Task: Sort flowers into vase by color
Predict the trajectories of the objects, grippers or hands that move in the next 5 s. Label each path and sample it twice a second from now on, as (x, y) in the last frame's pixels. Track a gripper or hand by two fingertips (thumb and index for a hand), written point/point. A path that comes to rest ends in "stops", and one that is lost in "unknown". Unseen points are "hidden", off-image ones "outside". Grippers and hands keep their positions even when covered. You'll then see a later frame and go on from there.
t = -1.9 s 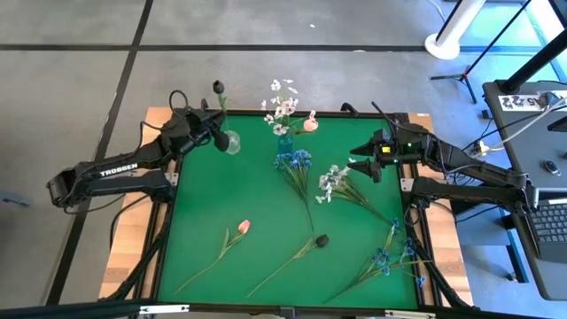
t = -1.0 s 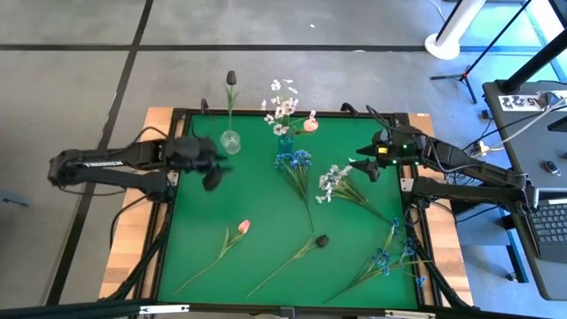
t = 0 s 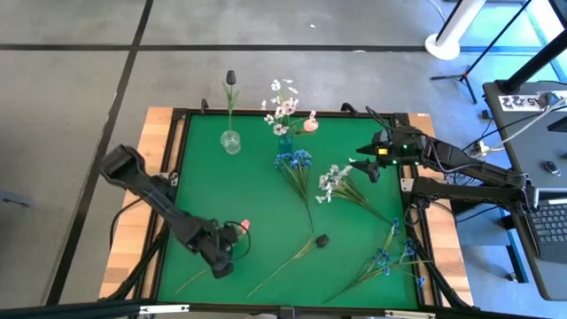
pink tulip: (220, 253) (221, 250) (237, 220) (262, 188) (280, 169) (282, 167) (283, 167) (301, 157) (342, 132) (340, 110) (313, 103)
robot's left gripper: (226, 246)/(229, 257) (227, 239)/(227, 241) (252, 206)/(252, 206) (271, 197)/(271, 197) (278, 168)/(278, 168) (283, 169)/(283, 169) (283, 169)/(283, 169) (275, 158)/(276, 169) (263, 169)/(265, 181) (261, 163)/(264, 172) (261, 164)/(264, 173)
robot's right gripper: (350, 163)/(356, 151) (349, 162)/(354, 149) (357, 170)/(349, 154) (363, 165)/(352, 145) (310, 173)/(307, 152) (283, 190)/(280, 170) (281, 179)/(281, 178) (295, 165)/(295, 165) (339, 138)/(339, 138) (334, 113)/(334, 113) (299, 111)/(299, 111)

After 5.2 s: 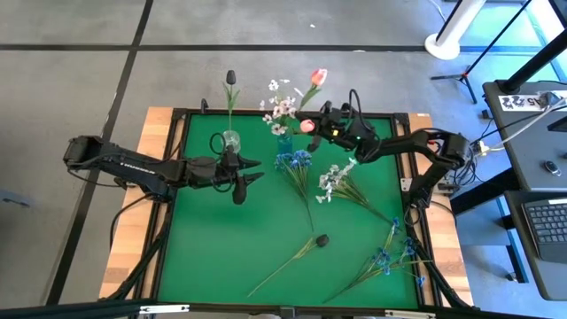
pink tulip: (302, 105) (300, 115) (299, 124) (300, 121) (308, 116) (339, 117) (351, 129) (352, 133) stops
teal glass vase: (285, 143) (277, 140) (265, 135) (264, 134) (269, 129) (270, 128) (270, 128) (270, 128) (271, 129) (278, 132) (286, 135)
pale pink blossom bunch: (281, 111) (277, 108) (283, 115) (309, 154) (308, 151) (309, 152) (309, 152) (309, 152) (309, 151) (318, 144) (329, 135)
peach-pink flower: (299, 130) (288, 128) (285, 132) (302, 162) (303, 159) (303, 159) (303, 159) (303, 159) (303, 159) (314, 154) (327, 146)
human hand: outside outside outside outside outside outside (240, 307)/(228, 313) (243, 293)/(229, 300) (246, 291)/(231, 297) outside outside
robot's left gripper: (261, 164)/(264, 174) (261, 164)/(264, 174) (261, 164)/(264, 174) (261, 164)/(264, 174) (254, 151)/(258, 160) (272, 139)/(274, 150) (271, 125)/(271, 135) (271, 121)/(268, 132) (270, 127)/(265, 139) (276, 135)/(273, 146) (283, 132)/(282, 144)
robot's right gripper: (296, 112)/(296, 112) (293, 118)/(293, 118) (291, 128)/(291, 128) (291, 127)/(291, 127) (298, 120)/(298, 120) (333, 126)/(333, 126) (339, 138)/(339, 138) (337, 141)/(337, 141) stops

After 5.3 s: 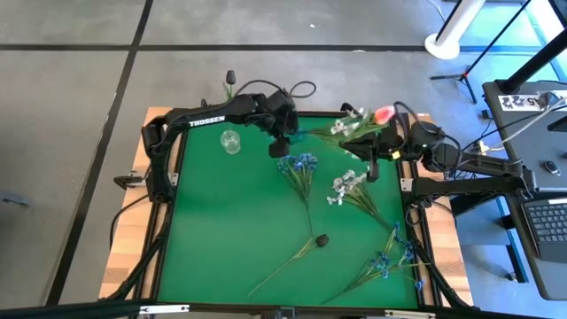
pink tulip: (354, 135) (346, 135) (337, 136) (329, 136) (316, 142) (304, 146) (299, 134) (287, 113) (272, 117) (261, 139) (249, 160)
teal glass vase: (291, 136) (291, 139) (291, 142) (291, 144) (291, 149) (290, 152) (293, 148) (288, 136) (276, 141) (265, 160) (253, 179)
pale pink blossom bunch: (336, 129) (330, 126) (325, 122) (320, 119) (319, 124) (318, 127) (314, 118) (300, 103) (286, 108) (275, 128) (264, 148)
peach-pink flower: (335, 142) (334, 136) (333, 131) (331, 125) (333, 130) (333, 133) (327, 125) (312, 107) (295, 110) (284, 132) (272, 154)
robot's left gripper: (292, 131)/(292, 144) (314, 138)/(314, 151) (298, 127)/(303, 138) (291, 137)/(298, 149) (292, 141)/(300, 154) (294, 143)/(301, 156) (294, 142)/(301, 154) (290, 129)/(298, 140) (270, 131)/(277, 139) (273, 141)/(280, 150) (253, 164)/(262, 174)
robot's right gripper: (341, 144)/(341, 144) (353, 150)/(353, 150) (346, 140)/(346, 140) (319, 138)/(319, 138) (308, 144)/(308, 144) (302, 142)/(302, 142) (299, 151)/(303, 143) (308, 167)/(316, 147) (311, 178)/(318, 158) stops

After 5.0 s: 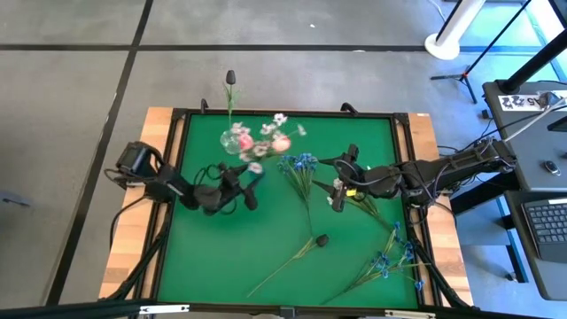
pink tulip: (249, 160) (229, 171) (225, 177) (225, 181) (226, 183) (226, 183) (225, 179) (237, 186) (257, 197) (264, 198) (265, 192)
teal glass vase: (253, 179) (235, 186) (236, 192) (236, 195) (236, 196) (236, 196) (237, 194) (250, 199) (268, 208) (271, 209) (274, 202)
pale pink blossom bunch: (264, 148) (238, 158) (234, 160) (234, 165) (235, 167) (236, 168) (236, 165) (250, 173) (271, 187) (275, 193) (279, 187)
peach-pink flower: (272, 154) (250, 165) (246, 169) (246, 173) (246, 175) (246, 175) (244, 172) (257, 184) (274, 204) (272, 211) (277, 205)
robot's left gripper: (253, 164)/(262, 174) (232, 178)/(241, 187) (227, 179)/(236, 187) (233, 192)/(242, 205) (234, 193)/(243, 207) (236, 190)/(246, 203) (240, 189)/(248, 198) (251, 190)/(258, 201) (281, 195)/(286, 209) (282, 197)/(287, 211) (277, 194)/(285, 210)
robot's right gripper: (313, 181)/(320, 162) (313, 183)/(319, 164) (314, 185)/(319, 166) (314, 185)/(319, 166) (314, 185)/(319, 166) (303, 198)/(306, 179) (282, 217)/(284, 199) (274, 211)/(275, 193) (272, 207)/(272, 190) (273, 207)/(273, 192) (276, 204)/(277, 189)

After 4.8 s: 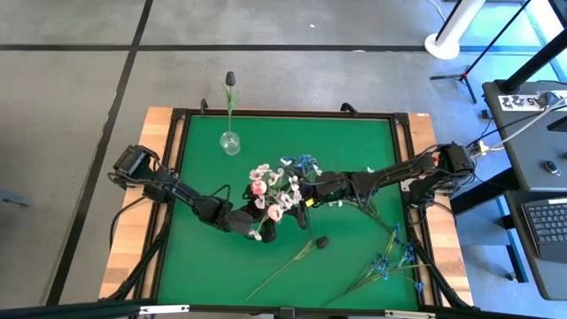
pink tulip: (265, 198) (266, 185) (283, 137) (309, 111) (299, 114) (295, 115) (296, 115) (296, 118) stops
teal glass vase: (271, 209) (277, 194) (295, 151) (304, 128) (299, 134) (298, 136) (300, 136) stops
pale pink blossom bunch: (276, 193) (283, 181) (298, 130) (327, 109) (311, 111) (307, 112) (308, 112) (309, 114) stops
peach-pink flower: (274, 211) (281, 198) (302, 145) (331, 124) (314, 122) (310, 122) (310, 122) (311, 124) stops
robot's left gripper: (281, 198)/(287, 211) (270, 194)/(279, 211) (261, 202)/(268, 219) stops
robot's right gripper: (273, 207)/(273, 192) (283, 192)/(285, 176) (295, 151)/(298, 137) (307, 125)/(311, 114) (294, 129)/(300, 121) (293, 132)/(298, 123) (294, 134)/(299, 125) (298, 135)/(305, 125) (299, 137)/(307, 128) (301, 141)/(311, 129) (309, 141)/(319, 128)

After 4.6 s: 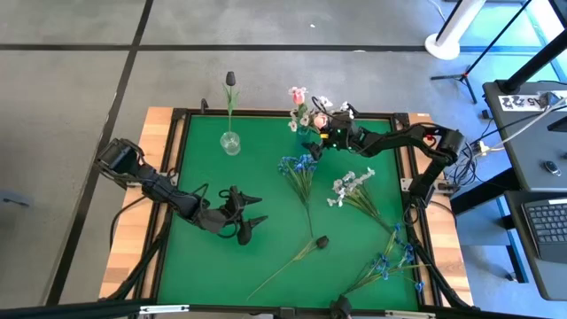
black tulip: (294, 261) (294, 261) (294, 261) (294, 261) (294, 261) (294, 261) (285, 254) (265, 242) (252, 215) (257, 206) (281, 252)
robot's left gripper: (263, 201)/(267, 217) (262, 201)/(267, 217) (262, 200)/(267, 217) (266, 217)/(269, 234) (283, 243)/(285, 261) (283, 253)/(289, 271) (274, 256)/(275, 257) (262, 237)/(262, 237) (248, 215)/(248, 215) (254, 202)/(254, 202) (277, 256)/(277, 256)
robot's right gripper: (302, 143)/(313, 131) (311, 139)/(322, 126) (344, 151)/(355, 138) (359, 190)/(365, 178) (359, 208)/(360, 188) (362, 234)/(357, 209) (363, 235)/(358, 210) (364, 234)/(358, 209) (362, 231)/(357, 205) stops

